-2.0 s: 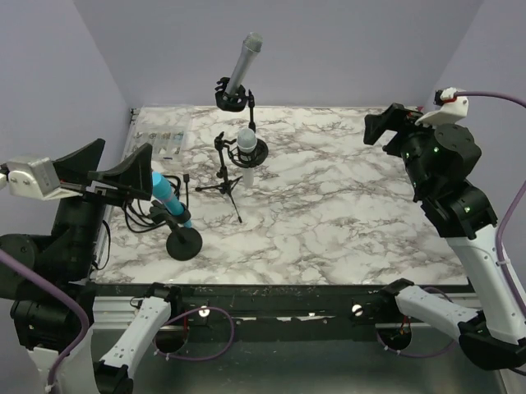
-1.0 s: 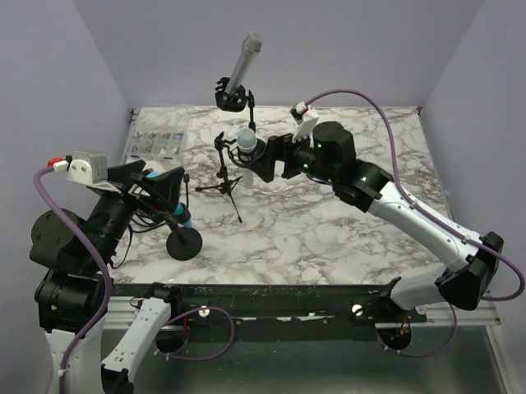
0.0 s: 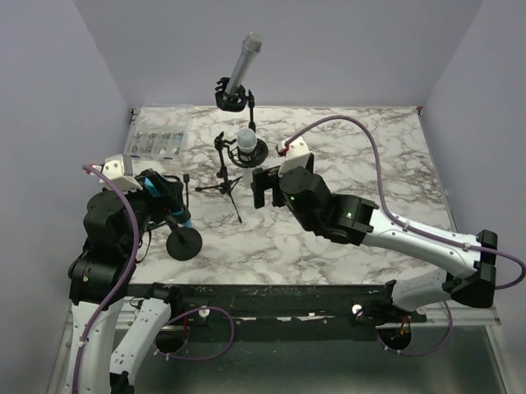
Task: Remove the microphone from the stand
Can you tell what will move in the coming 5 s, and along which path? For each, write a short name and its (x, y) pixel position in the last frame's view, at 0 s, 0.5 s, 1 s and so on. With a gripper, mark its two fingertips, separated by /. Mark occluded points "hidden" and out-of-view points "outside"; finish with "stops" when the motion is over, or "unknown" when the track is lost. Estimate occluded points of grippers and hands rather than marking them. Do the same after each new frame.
blue microphone: (170, 198) (182, 198) (208, 199) (225, 198) (225, 198) (224, 198) (221, 195) (220, 198) (233, 190) stops
short round-base stand with clip: (178, 231) (189, 232) (215, 234) (226, 233) (226, 233) (226, 233) (226, 233) (226, 233) (234, 230) stops
robot's left gripper: (153, 188)/(180, 182) (167, 186)/(182, 183) (197, 185)/(212, 182) (204, 180)/(232, 178) (187, 192)/(216, 200) (163, 212)/(193, 213) (173, 216)/(201, 219) (185, 218)/(212, 226) (215, 214)/(238, 236) (214, 207)/(239, 228) (218, 202)/(238, 218)
robot's right gripper: (253, 183)/(286, 173) (253, 196)/(283, 182) (241, 203)/(270, 187) (235, 208)/(261, 190) (220, 216)/(249, 199) (213, 202)/(244, 190) (217, 199)/(231, 193) (218, 201)/(230, 193) (228, 196)/(236, 185) stops

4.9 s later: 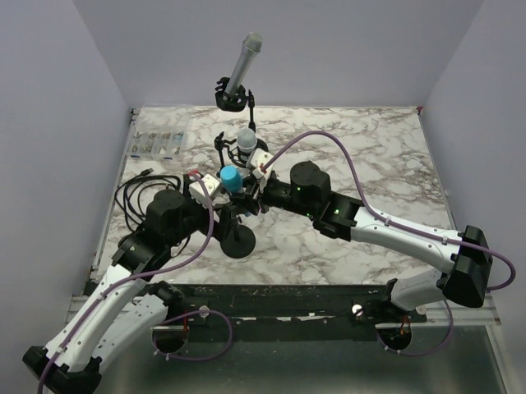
blue microphone: (235, 189) (237, 188) (238, 186) (238, 185) (241, 177) (251, 153) (288, 145) (303, 160) (320, 169) (343, 162) (360, 148)
robot's left gripper: (215, 201)/(238, 218) (224, 206)/(236, 217) (219, 203)/(240, 221) (220, 203)/(242, 223) (226, 211)/(234, 217) (224, 210)/(234, 217) (217, 205)/(238, 221) (216, 201)/(240, 220) (209, 185)/(236, 205) (189, 183)/(220, 199) (168, 185)/(203, 196)
robot's right gripper: (230, 197)/(236, 185) (230, 195)/(236, 184) (231, 192)/(238, 182) (231, 192)/(238, 182) (231, 190)/(238, 180) (239, 161)/(249, 152) (283, 140)/(295, 135) (293, 162)/(306, 158) (316, 165)/(328, 164) (342, 148)/(352, 152) (362, 138)/(371, 143)

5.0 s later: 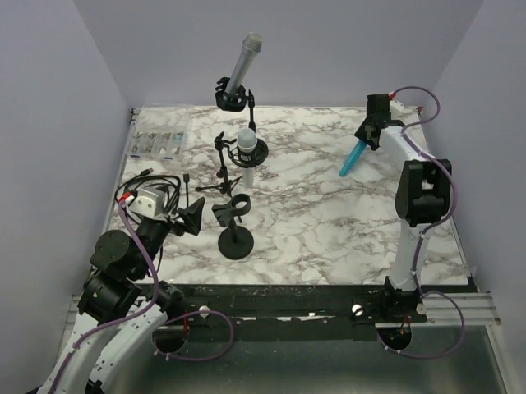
blue microphone: (360, 148) (371, 146) (378, 147) (382, 148) stops
white microphone: (247, 154) (247, 154) (247, 154) (247, 154) (247, 154) (247, 154) (247, 154) (247, 154) (247, 155) (245, 134) (251, 106)
robot's right gripper: (362, 137)/(370, 143) (375, 139)/(382, 144) (371, 138)/(383, 145) (372, 135)/(391, 147) (347, 136)/(367, 147) (286, 149)/(308, 149) (250, 135)/(272, 126) (229, 141)/(254, 129) (234, 146)/(251, 138) (230, 121)/(249, 112) (235, 97)/(256, 89)

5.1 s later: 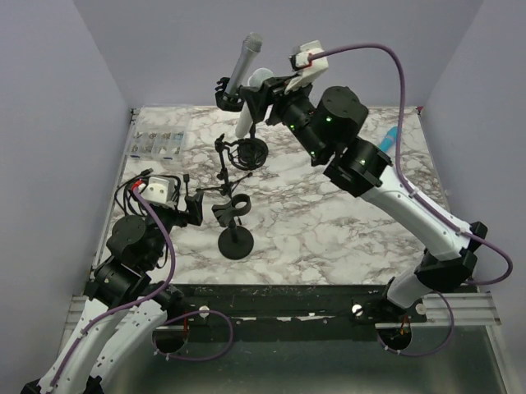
white microphone: (252, 101) (309, 110) hidden (365, 131) (363, 138) stops
robot's left gripper: (166, 183)/(201, 190) (165, 183)/(200, 190) (167, 183)/(202, 191) (169, 182)/(204, 191) (174, 180)/(208, 189) (178, 178)/(211, 188) (180, 180)/(213, 189) (170, 178)/(204, 184) (171, 178)/(205, 185) (179, 148)/(214, 154) (188, 129)/(217, 129)
robot's right gripper: (243, 87)/(264, 79) (298, 85)/(321, 82) (350, 86)/(370, 89) (364, 107)/(380, 112) (362, 121)/(376, 127) (366, 124)/(379, 130) (370, 125)/(381, 132) (368, 126)/(379, 133) (360, 121)/(378, 132) (324, 94)/(344, 104) (287, 147)/(298, 158)

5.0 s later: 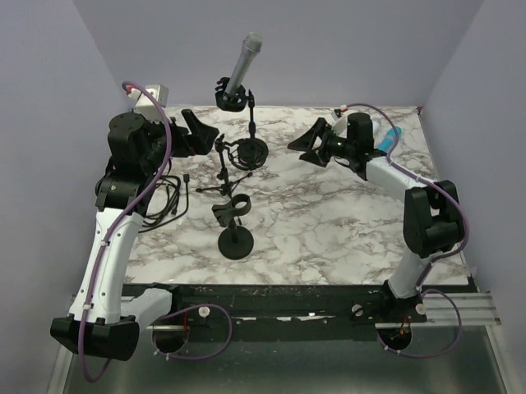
black tripod stand with shock mount: (231, 171) (231, 171) (230, 171) (228, 171) (228, 171) (230, 170) (242, 163) (259, 155) (271, 149) stops
robot's left gripper: (188, 129)/(217, 129) (188, 140)/(216, 142) (188, 141)/(216, 143) (188, 143)/(216, 145) (188, 143)/(216, 144) (188, 142)/(216, 144) (188, 142)/(216, 144) (189, 143)/(216, 145) (190, 142)/(218, 144) (198, 143)/(224, 146) (200, 144)/(225, 147)
robot's right gripper: (288, 147)/(299, 158) (246, 193)/(253, 198) (237, 203)/(245, 203) (232, 207)/(242, 202) (229, 213)/(241, 209) (232, 208)/(244, 203) (247, 204)/(260, 199) (270, 194)/(288, 190) (277, 189)/(298, 189) (260, 169)/(272, 175) (258, 166)/(265, 171)

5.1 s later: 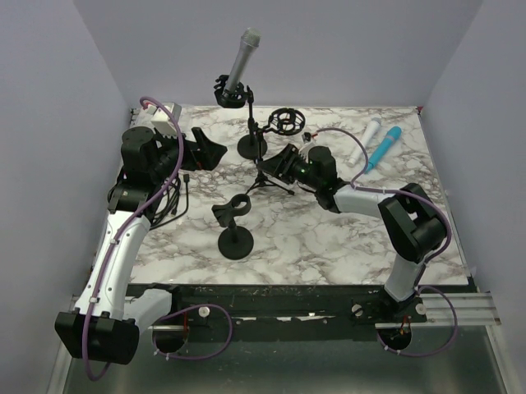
robot's left gripper: (200, 144)/(225, 147) (200, 144)/(226, 147) (200, 144)/(226, 147) (201, 145)/(226, 148) (202, 145)/(228, 149) (204, 146)/(229, 149) (204, 146)/(230, 149) (205, 146)/(230, 149) (228, 146)/(247, 148) (257, 131)/(269, 126) (265, 133)/(276, 126)
robot's right gripper: (258, 165)/(265, 170) (260, 166)/(261, 167) (258, 166)/(260, 167) (261, 169)/(263, 169) (262, 169)/(265, 168) (271, 164)/(275, 163) (267, 164)/(271, 162) (263, 172)/(276, 164) (272, 172)/(296, 165) (291, 182)/(314, 179) (294, 189)/(316, 185)

